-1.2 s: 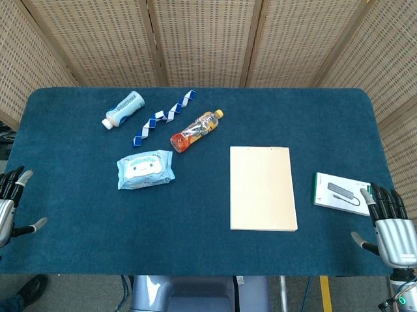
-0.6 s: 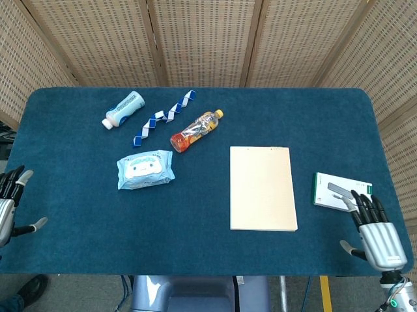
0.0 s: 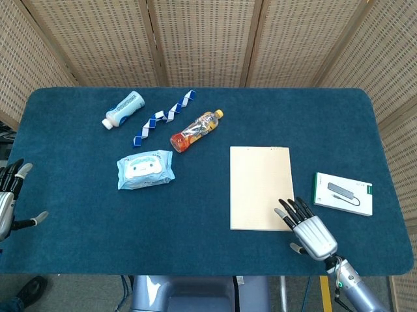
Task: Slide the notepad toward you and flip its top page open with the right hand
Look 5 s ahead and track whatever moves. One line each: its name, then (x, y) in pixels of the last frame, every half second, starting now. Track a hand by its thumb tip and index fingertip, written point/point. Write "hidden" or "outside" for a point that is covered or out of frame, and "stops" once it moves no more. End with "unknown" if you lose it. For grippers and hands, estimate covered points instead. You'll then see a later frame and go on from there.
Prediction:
cream-covered notepad: (262, 189) (262, 189) (262, 189) (261, 186) (257, 180) (252, 172) (251, 171) (251, 170) (249, 182) (249, 213) (250, 237)
left robot hand: (47, 213)/(31, 164) (46, 211)/(29, 163) (45, 211)/(28, 163) (44, 211)/(26, 162) (43, 211)/(25, 162) (42, 210)/(22, 162) (39, 209)/(19, 161) (38, 209)/(18, 161) (40, 210)/(20, 162) stops
right robot hand: (291, 244)/(275, 209) (283, 234)/(266, 204) (284, 230)/(267, 202) (282, 227)/(267, 201) (280, 220)/(265, 194) (275, 205)/(261, 181) (269, 197)/(256, 179) (269, 196)/(262, 185) (272, 206)/(265, 196) (280, 235)/(273, 227) (285, 257)/(278, 251)

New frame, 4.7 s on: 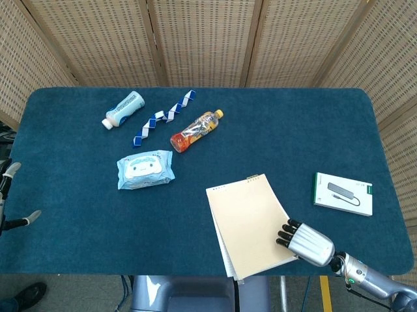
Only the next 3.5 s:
cream-covered notepad: (250, 226) (250, 244) (249, 242) (247, 230) (243, 216) (239, 212) (234, 219) (234, 219)
orange drink bottle with yellow cap: (196, 131) (196, 131) (196, 131) (196, 131) (196, 131) (195, 131) (191, 126) (188, 122)
left robot hand: (40, 211)/(20, 164) (42, 212)/(22, 164) (41, 212)/(21, 164) (38, 211)/(18, 163) (35, 207)/(12, 160) (31, 204)/(8, 158) (33, 203)/(10, 157) (38, 207)/(18, 160)
right robot hand: (284, 248)/(277, 241) (286, 263)/(278, 258) (273, 225)/(271, 214) (261, 184)/(263, 170) (253, 154)/(258, 140) (242, 137)/(248, 117) (235, 136)/(243, 93) (272, 146)/(276, 97)

